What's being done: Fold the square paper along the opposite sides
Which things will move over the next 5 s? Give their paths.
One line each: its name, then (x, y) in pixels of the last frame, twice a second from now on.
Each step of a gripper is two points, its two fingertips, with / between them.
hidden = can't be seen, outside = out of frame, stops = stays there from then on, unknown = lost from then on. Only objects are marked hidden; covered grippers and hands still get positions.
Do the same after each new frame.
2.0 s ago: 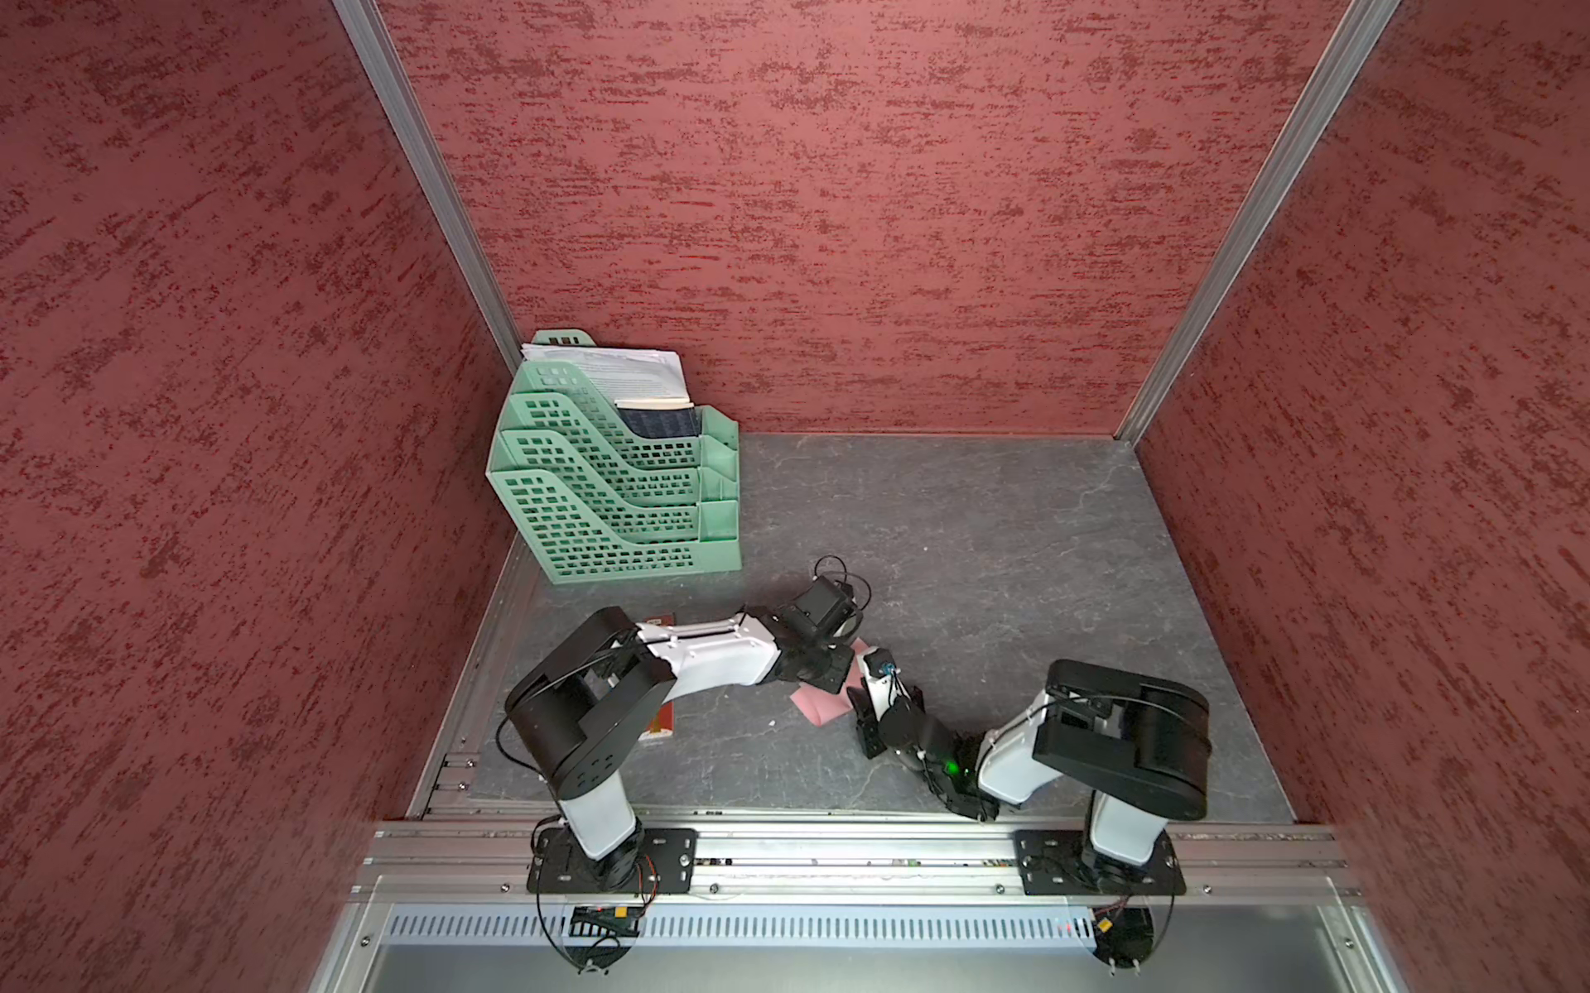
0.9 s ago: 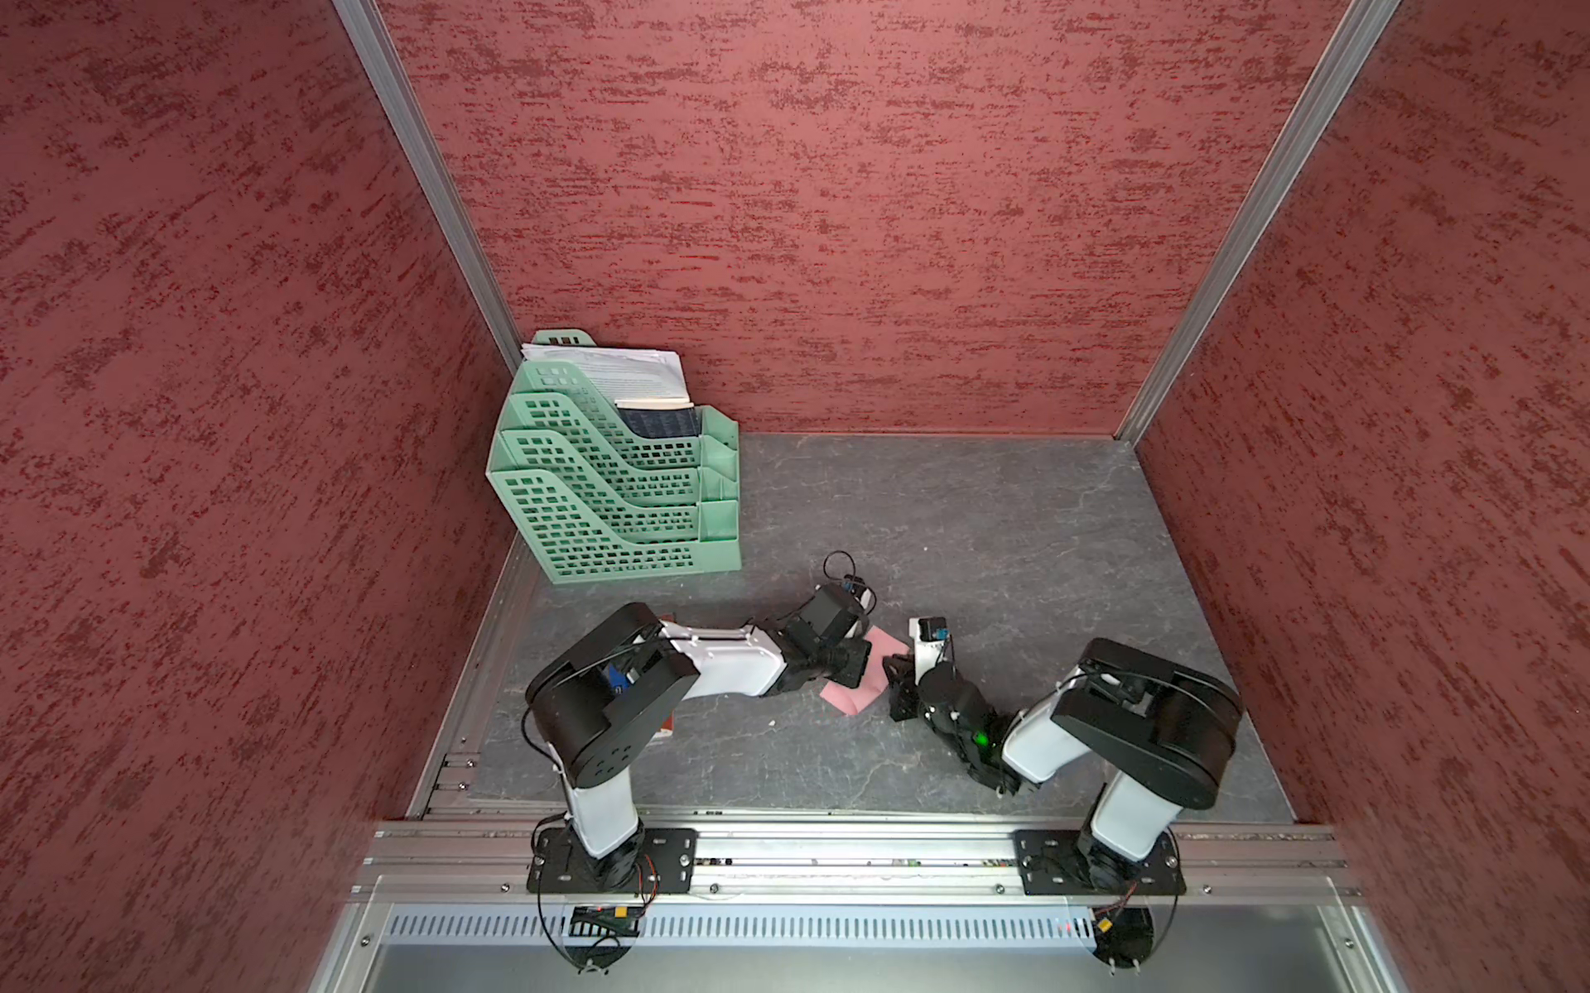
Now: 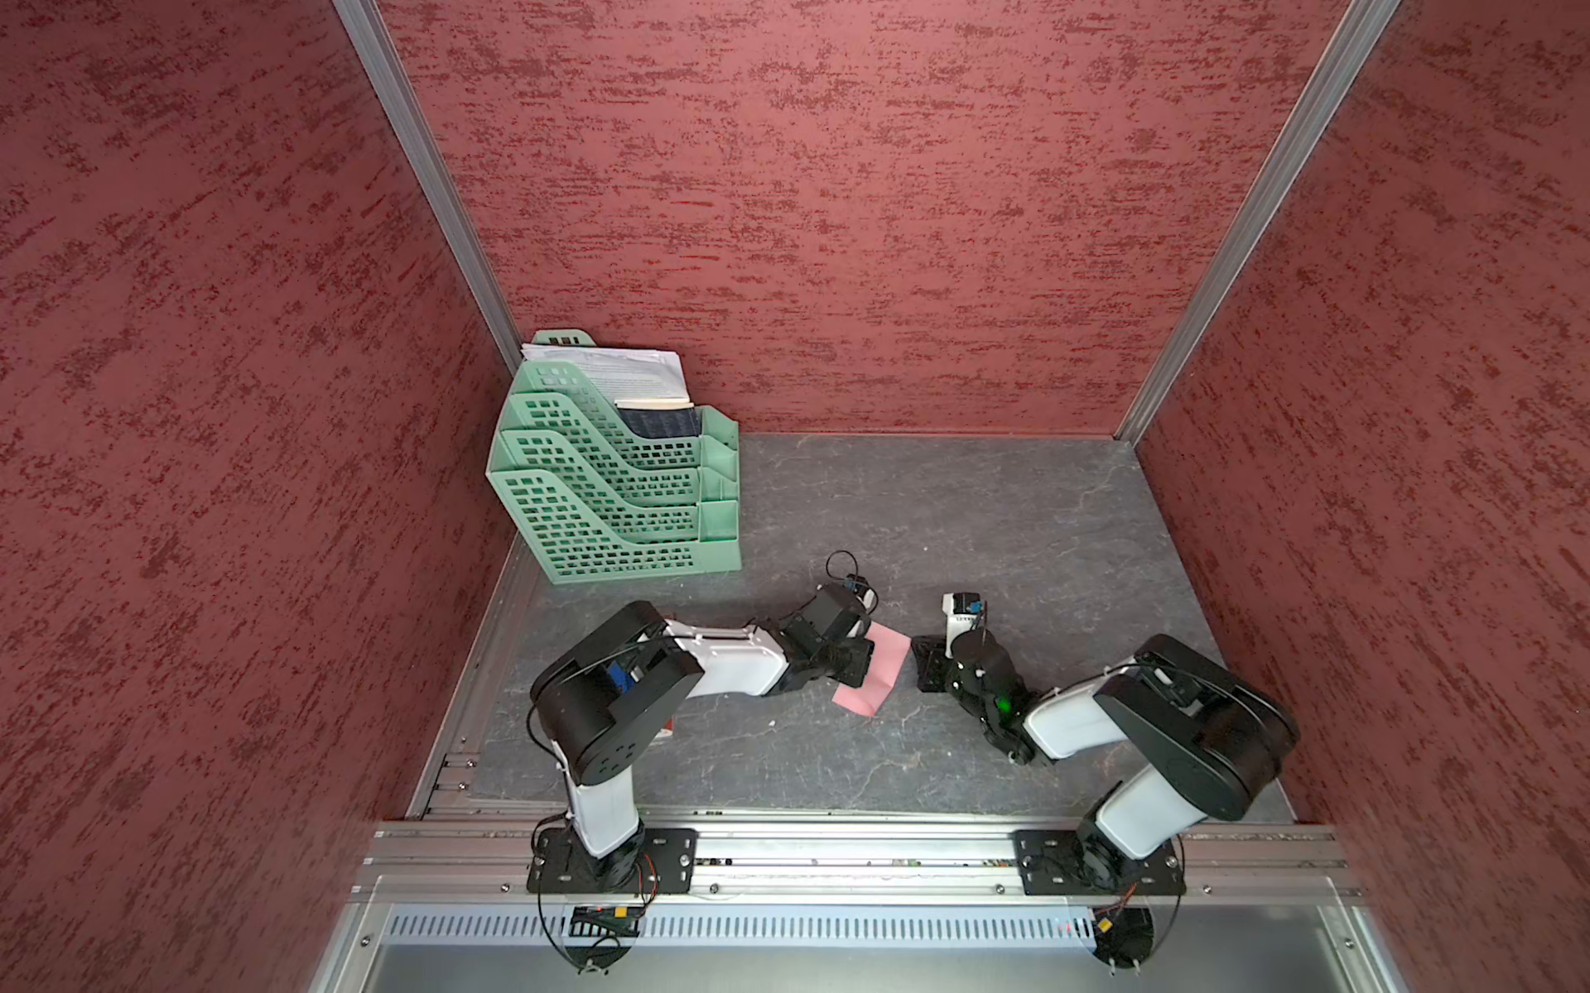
robot's right gripper: (915, 641)/(924, 641) (919, 638)/(925, 638) (910, 641)/(912, 641) (905, 636)/(907, 636) (913, 623)/(914, 623) (888, 672)/(889, 671) (894, 665)/(895, 664) (892, 662)/(893, 662) (882, 671)/(883, 671) stops

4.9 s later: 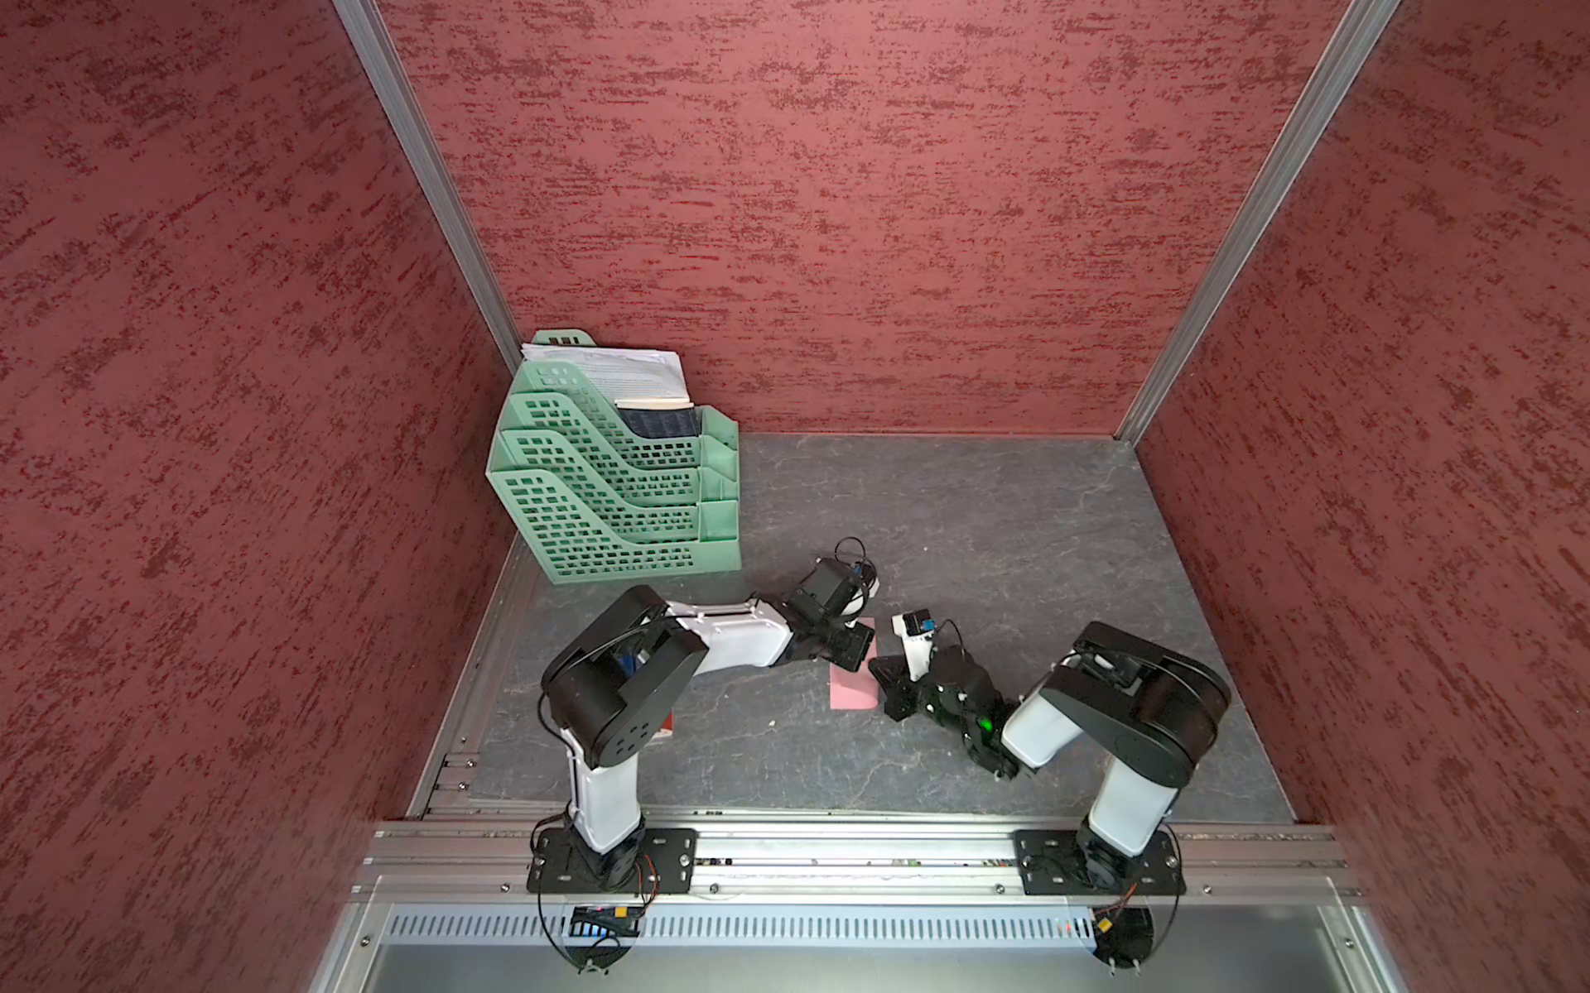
robot's right gripper: (871, 665)/(872, 665) (869, 667)/(871, 667) (853, 677)/(854, 677) (847, 692)/(848, 691) (850, 705)/(850, 704) (880, 669)/(881, 669) (864, 665)/(865, 664) (847, 681)/(848, 680) (899, 652)/(900, 652) (916, 660)/(917, 660) (919, 661)/(920, 661)

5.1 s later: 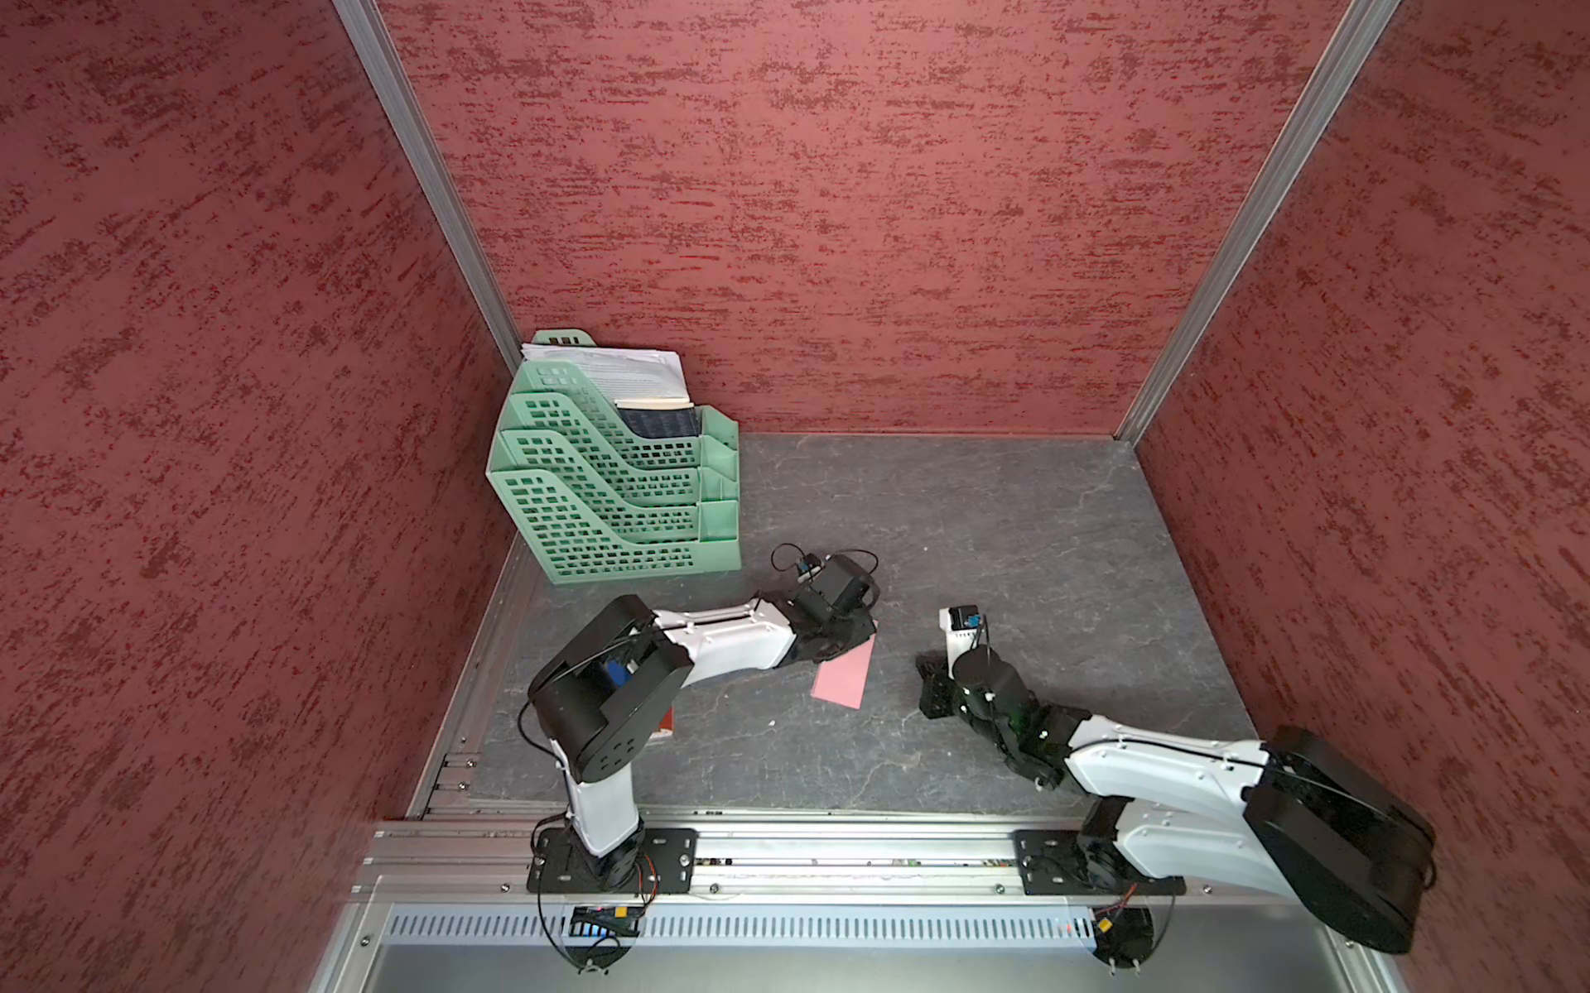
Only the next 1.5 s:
robot's left gripper: (856, 628)/(864, 624) (861, 594)/(877, 589) (683, 538)/(738, 538) (625, 584)/(671, 582)
robot's right gripper: (919, 661)/(921, 661) (910, 648)/(934, 642) (979, 566)/(1044, 559) (1024, 565)/(1087, 570)

